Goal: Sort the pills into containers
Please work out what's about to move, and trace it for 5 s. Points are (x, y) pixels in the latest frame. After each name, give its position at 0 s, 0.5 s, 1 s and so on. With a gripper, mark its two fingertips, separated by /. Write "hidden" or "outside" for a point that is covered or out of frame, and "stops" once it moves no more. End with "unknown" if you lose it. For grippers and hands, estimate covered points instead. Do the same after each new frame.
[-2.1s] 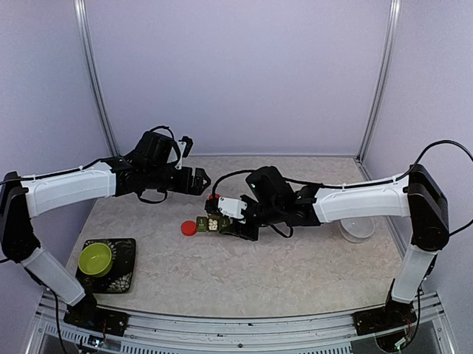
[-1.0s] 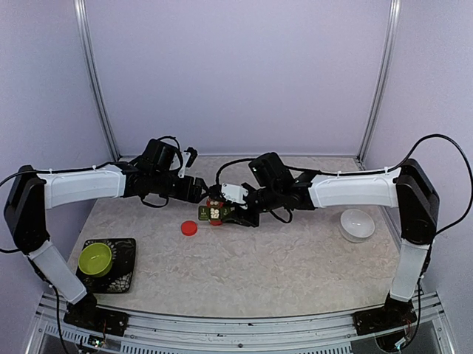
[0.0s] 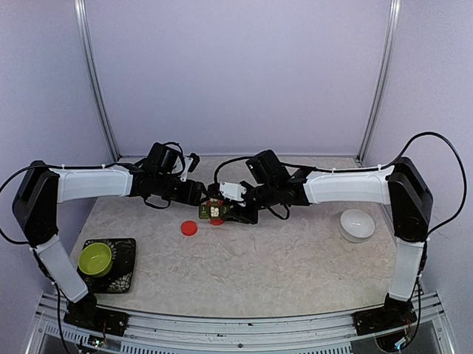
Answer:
green pill organizer: (215, 212) (220, 219) (228, 238) (231, 245) stops
robot's left gripper: (191, 194)/(209, 197) (187, 186)/(205, 189) (212, 207)/(228, 215) (223, 226)/(233, 234) (224, 228)/(232, 235) (226, 227)/(232, 232) (228, 231)/(230, 233) (225, 228)/(227, 230) (221, 213)/(229, 219) (223, 223)/(231, 229) (222, 223)/(229, 227)
robot's right gripper: (223, 218)/(225, 205) (229, 225)/(231, 212) (238, 245)/(239, 232) (239, 253)/(240, 240) stops

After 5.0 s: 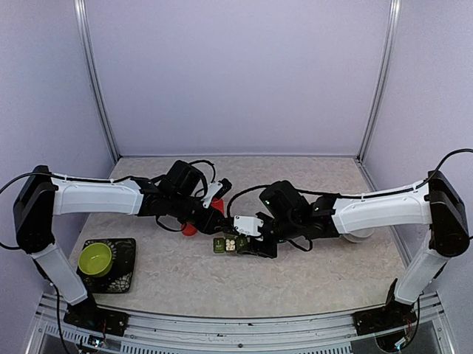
small white pill 1: hidden hidden hidden (214, 263) (232, 293) (240, 309) (242, 317) stops
robot's left gripper: (222, 223)/(229, 227) (224, 227)/(229, 229) (223, 226)/(226, 227) (217, 213)/(219, 214) (216, 212)/(226, 217) (224, 220)/(235, 228) (224, 221)/(233, 227) (223, 220)/(230, 224) (221, 216)/(232, 223) (225, 217)/(236, 223) (228, 224)/(235, 229)

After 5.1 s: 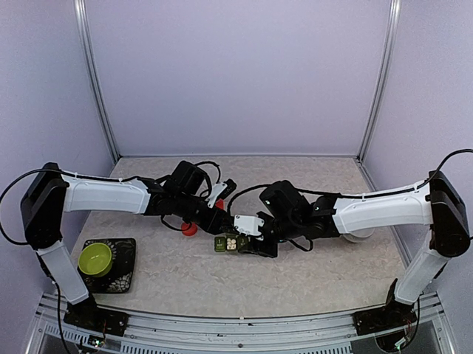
green pill organizer: (231, 243) (232, 244) (232, 244) (233, 243) (245, 225) (258, 220) (267, 223) (265, 226) stops
robot's left gripper: (228, 224)/(235, 229) (231, 225)/(233, 227) (229, 224)/(234, 227) (224, 219)/(230, 222) (209, 209)/(219, 212) (201, 192)/(219, 197) (197, 194)/(217, 199) (198, 194)/(219, 199) (195, 191)/(219, 196) (180, 193)/(204, 195) (177, 193)/(202, 194)
robot's right gripper: (240, 251)/(241, 237) (240, 251)/(241, 238) (240, 251)/(242, 237) (240, 251)/(242, 237) (247, 235)/(250, 221) (271, 221)/(278, 211) (272, 230)/(279, 221) (267, 236)/(276, 223) (249, 201)/(265, 185) (232, 201)/(245, 191) (234, 198)/(245, 191)

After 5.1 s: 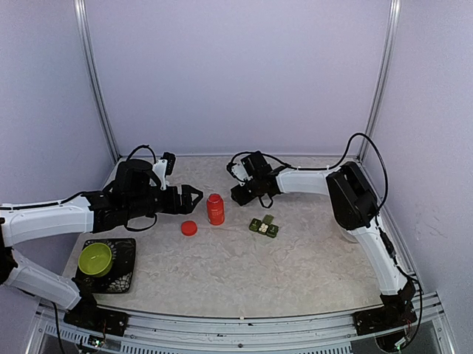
robot's left gripper: (177, 193)/(201, 194) (176, 193)/(201, 194) (176, 193)/(201, 194) (176, 193)/(201, 194) (173, 194)/(199, 195) (171, 194)/(196, 194) (169, 193)/(194, 194) stops
robot's right gripper: (234, 198)/(244, 192) (235, 198)/(242, 194) (236, 198)/(239, 196) (238, 199)/(239, 199) (232, 169)/(233, 168) (213, 195)/(214, 194) (208, 194)/(209, 193) (210, 195)/(212, 193) (210, 199)/(213, 194) (233, 248)/(236, 236) (246, 308)/(245, 296)

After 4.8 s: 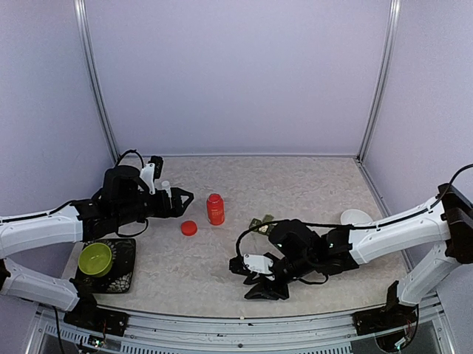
robot's left gripper: (168, 196)/(192, 196) (168, 197)/(192, 197) (169, 195)/(193, 195) (169, 192)/(194, 192) (169, 192)/(194, 192) (165, 197)/(190, 197) (165, 199)/(190, 199) (167, 201)/(192, 202) (217, 204)/(243, 208) (240, 211)/(260, 215) (239, 215)/(256, 218)
robot's right gripper: (246, 298)/(245, 285) (243, 326)/(241, 314) (241, 321)/(240, 317) (238, 306)/(238, 304) (227, 218)/(227, 216) (213, 195)/(214, 193) (210, 198)/(213, 193) (214, 201)/(221, 191) (275, 197)/(289, 194) (276, 209)/(289, 211) (271, 214)/(283, 219)

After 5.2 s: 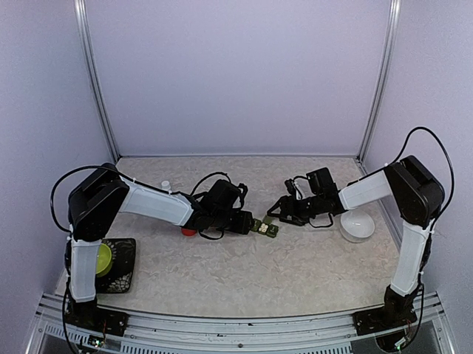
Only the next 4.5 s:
robot's right gripper: (269, 213)/(280, 219) (266, 211)/(276, 218) (263, 206)/(271, 213) (263, 206)/(269, 210) (265, 210)/(268, 212) (264, 216)/(266, 217) (263, 226)/(264, 226) (259, 224)/(260, 224) (259, 227)/(259, 227) (262, 238)/(262, 238)

